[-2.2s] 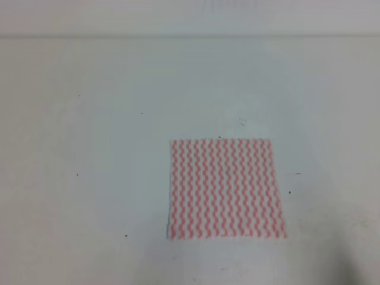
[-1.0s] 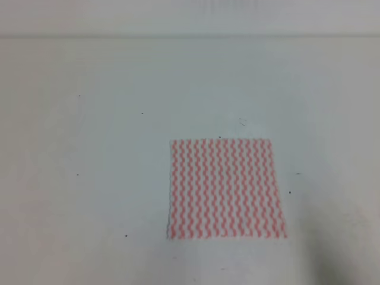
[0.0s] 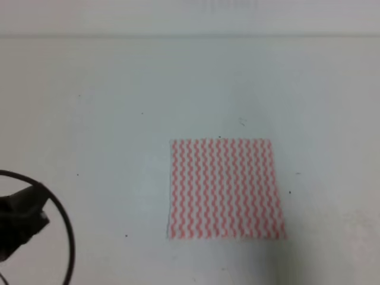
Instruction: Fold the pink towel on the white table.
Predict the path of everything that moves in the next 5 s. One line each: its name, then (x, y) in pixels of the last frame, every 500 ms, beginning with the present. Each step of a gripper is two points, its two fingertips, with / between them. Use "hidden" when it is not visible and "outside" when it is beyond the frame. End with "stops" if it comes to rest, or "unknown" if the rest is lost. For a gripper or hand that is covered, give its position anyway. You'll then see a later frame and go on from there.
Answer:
robot's left gripper: (32, 192)/(32, 192) (119, 186)/(119, 186) (136, 194)/(136, 194) (137, 204)/(138, 204) (143, 210)/(143, 210) (128, 187)/(128, 187) (135, 168)/(135, 168) (153, 178)/(154, 178) (163, 186)/(163, 186) (164, 190)/(164, 190) (164, 191)/(164, 191)
robot's right gripper: outside outside (319, 203)/(319, 203) (287, 207)/(289, 207) (274, 216)/(299, 219) (273, 215)/(301, 219) (273, 207)/(301, 212) (269, 210)/(297, 218) (267, 229)/(295, 237) (266, 233)/(293, 241) (271, 235)/(287, 241)

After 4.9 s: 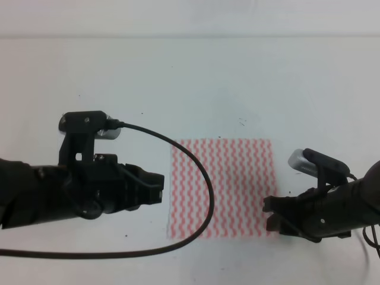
pink zigzag towel: (225, 188) (226, 189) (225, 189) (221, 182) (220, 178) (220, 176) (220, 176) (220, 176) (221, 175) (222, 173) (224, 170)
robot's left gripper: (164, 191)/(164, 191) (164, 192)/(165, 192) (161, 185)/(161, 185) (155, 175)/(162, 185) (154, 165)/(174, 219) (172, 189)/(182, 244) (176, 200)/(183, 253) (178, 208)/(183, 252) (183, 226)/(184, 233) (182, 205)/(182, 206) (188, 184)/(188, 185)
robot's right gripper: (269, 234)/(289, 242) (277, 235)/(281, 236) (273, 221)/(274, 221) (267, 193)/(267, 193) (270, 181)/(270, 181) (269, 178)/(269, 178) (270, 177)/(270, 177) (270, 178)/(270, 178) (269, 179)/(269, 179) (269, 179)/(269, 179) (271, 172)/(272, 172)

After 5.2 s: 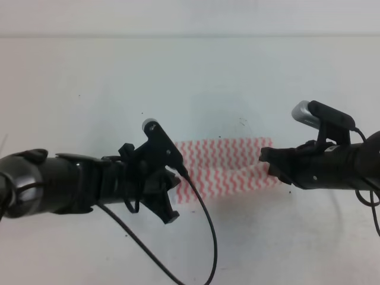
robot's left gripper: (189, 179)/(189, 179) (187, 171)/(187, 171) (186, 170)/(187, 170) (187, 170)/(187, 170) (190, 156)/(190, 157) (190, 153)/(190, 154) (189, 157)/(189, 157) (190, 152)/(190, 152) (191, 147)/(191, 147) stops
robot's right gripper: (272, 170)/(272, 170) (269, 166)/(269, 166) (268, 161)/(268, 161) (270, 161)/(270, 161) (271, 153)/(271, 153) (266, 148)/(266, 148) (264, 150)/(264, 150) (264, 149)/(264, 149) (263, 146)/(263, 146) stops

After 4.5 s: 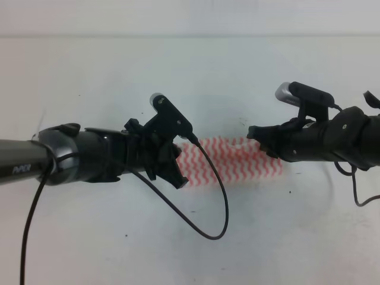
robot's left gripper: (189, 147)/(189, 147) (188, 146)/(188, 146) (187, 146)/(187, 147) (175, 132)/(189, 149) (181, 100)/(205, 120) (206, 134)/(210, 138) (214, 146)/(214, 146) (245, 153)/(246, 153) (252, 155)/(252, 155) (254, 152)/(254, 153) (251, 150)/(251, 150)

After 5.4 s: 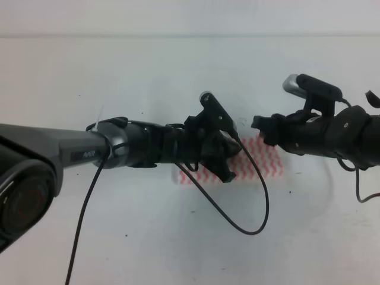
robot's left gripper: (250, 147)/(250, 147) (242, 122)/(242, 122) (229, 144)/(229, 144) (219, 166)/(219, 166) (216, 162)/(217, 163) (210, 177)/(210, 177) (207, 183)/(207, 183) (206, 164)/(206, 164) (199, 177)/(199, 177) (192, 176)/(192, 176) (195, 172)/(195, 172)
robot's right gripper: (258, 132)/(279, 140) (257, 127)/(272, 131) (258, 146)/(259, 146) (258, 158)/(258, 158) (257, 167)/(257, 167) (264, 162)/(264, 162) (271, 170)/(271, 170) (271, 162)/(271, 162) (272, 156)/(272, 156) stops

